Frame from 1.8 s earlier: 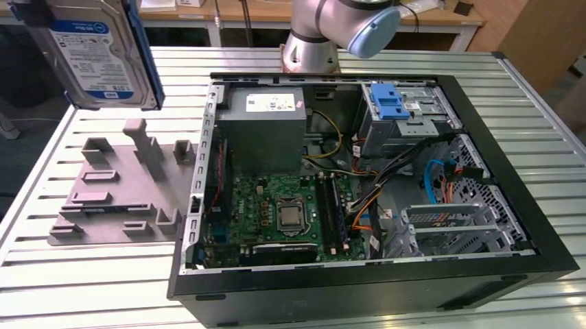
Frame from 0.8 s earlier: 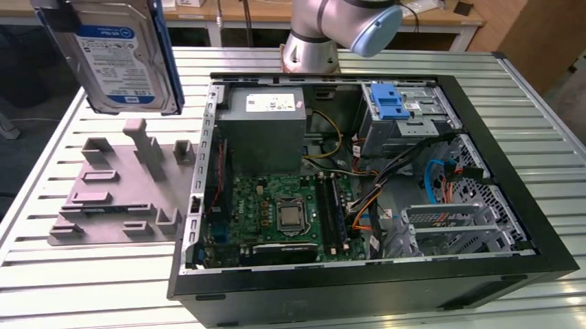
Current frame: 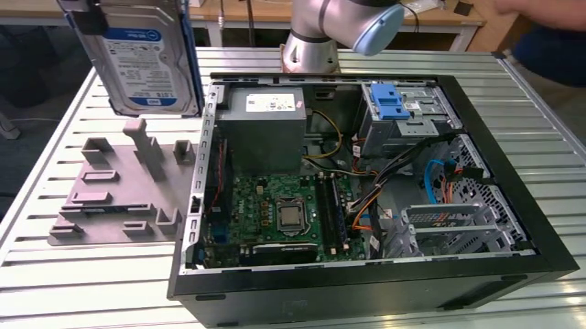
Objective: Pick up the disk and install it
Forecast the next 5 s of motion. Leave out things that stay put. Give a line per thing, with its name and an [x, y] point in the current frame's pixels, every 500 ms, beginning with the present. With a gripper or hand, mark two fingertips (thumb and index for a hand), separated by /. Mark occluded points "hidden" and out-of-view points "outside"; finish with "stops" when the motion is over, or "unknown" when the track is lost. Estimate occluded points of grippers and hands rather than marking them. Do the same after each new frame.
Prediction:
hard disk in blue caddy: [140, 60] [152, 61] [162, 62] [171, 63] [180, 64] [191, 64] [205, 66] [215, 66] [225, 67] [232, 67] [238, 67]
gripper: [112, 25]/[103, 38] [127, 25]/[119, 38] [133, 27]/[126, 40] [142, 28]/[134, 41] [152, 29]/[145, 42] [164, 30]/[158, 43] [178, 31]/[173, 45] [190, 32]/[185, 46] [199, 33]/[195, 47] [206, 33]/[203, 47] [211, 33]/[207, 47]

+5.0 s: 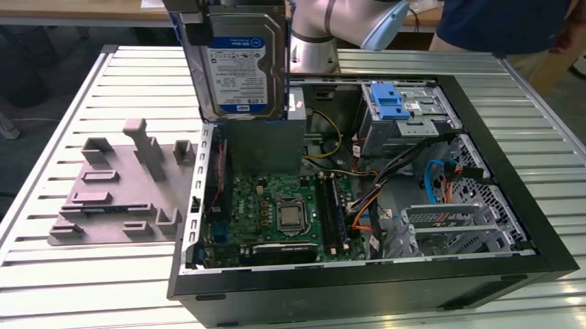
hard disk in blue caddy: [238, 67] [245, 67] [254, 68] [265, 69] [273, 71] [281, 73] [291, 74] [301, 76] [311, 79] [322, 81] [332, 84]
gripper: [211, 33]/[207, 47] [217, 33]/[215, 47] [232, 34]/[229, 48] [240, 36]/[238, 50] [248, 38]/[247, 52] [255, 40]/[254, 54] [264, 42]/[264, 56] [273, 44]/[274, 59] [284, 46]/[285, 61] [295, 48]/[296, 63] [304, 50]/[306, 65]

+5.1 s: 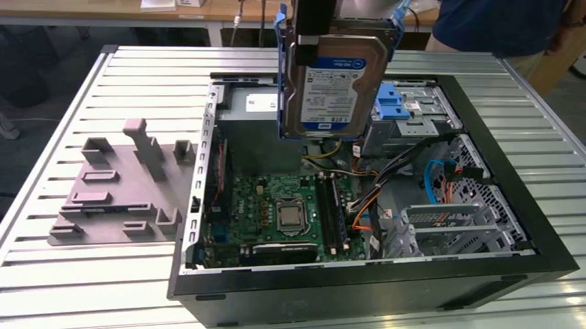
hard disk in blue caddy: [334, 84] [342, 86] [349, 89] [353, 95] [357, 102] [361, 108] [365, 115] [370, 122] [377, 130] [388, 138] [397, 143]
human hand on the right: [546, 49]/[551, 56] [546, 50]/[552, 56] [547, 51]/[552, 57] [547, 53]/[553, 59] [548, 55]/[554, 61] [548, 56]/[554, 62] [548, 58]/[555, 64] stops
gripper: [306, 50]/[308, 65] [313, 52]/[315, 67] [321, 55]/[323, 70] [327, 58]/[331, 74] [331, 62]/[335, 78] [333, 70]/[337, 87] [335, 78]/[339, 96] [338, 86]/[342, 105] [346, 94]/[351, 114] [358, 101]/[363, 121] [368, 105]/[374, 126]

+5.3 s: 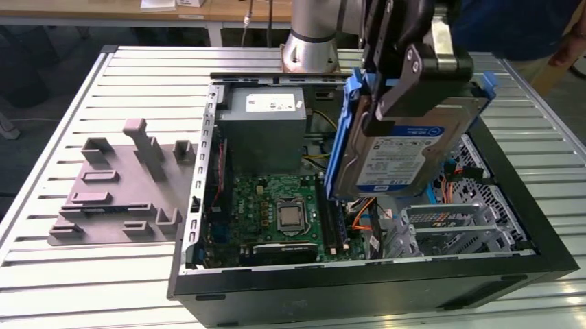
hard disk in blue caddy: [403, 146] [414, 151] [426, 156] [437, 161] [447, 165] [454, 167] [461, 168] [465, 169] [468, 169] [470, 171] [473, 172]
gripper: [371, 111]/[377, 132] [379, 121]/[387, 143] [395, 125]/[404, 148] [412, 128]/[422, 151] [422, 130]/[431, 153] [428, 132]/[438, 155] [436, 134]/[447, 156] [440, 135]/[451, 157] [442, 136]/[453, 159] [445, 137]/[456, 160] [449, 139]/[460, 161]

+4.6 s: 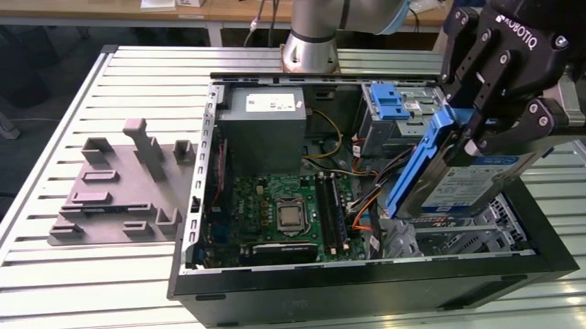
hard disk in blue caddy: [471, 171] [474, 173] [478, 174] [483, 176] [489, 178] [492, 179] [493, 180] [491, 181] [490, 183] [488, 184] [485, 186]
gripper: [446, 137]/[457, 160] [450, 140]/[461, 162] [455, 142]/[467, 164] [462, 143]/[474, 165] [468, 145]/[480, 166] [472, 146]/[484, 167] [473, 147]/[485, 169] [472, 149]/[484, 171] [471, 151]/[483, 172] [469, 152]/[481, 174] [467, 155]/[478, 176]

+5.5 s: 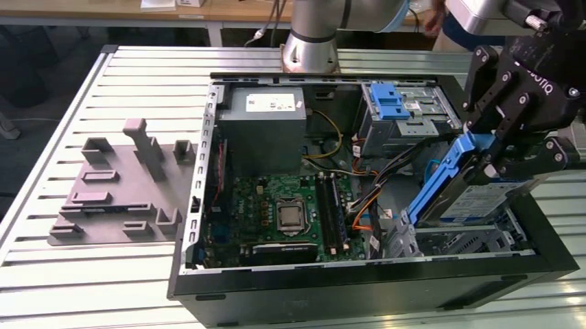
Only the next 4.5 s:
hard disk in blue caddy: [483, 187] [481, 188] [478, 190] [476, 192] [466, 202] [456, 212] [446, 222] [436, 232] stops
human hand on the left: [436, 34]/[428, 36] [428, 47]/[420, 48] [426, 44]/[418, 45] [420, 47]/[412, 48] [420, 46]/[412, 47] [420, 46]/[412, 47] [420, 45]/[413, 46] [420, 45]/[413, 46] [422, 37]/[414, 38] [424, 30]/[416, 31]
gripper: [465, 157]/[476, 178] [464, 158]/[475, 180] [462, 161]/[473, 182] [460, 164]/[471, 185] [457, 162]/[471, 191] [454, 165]/[468, 195] [454, 175]/[462, 191] [455, 186]/[456, 187] [454, 188]/[454, 188] [452, 190]/[453, 190]

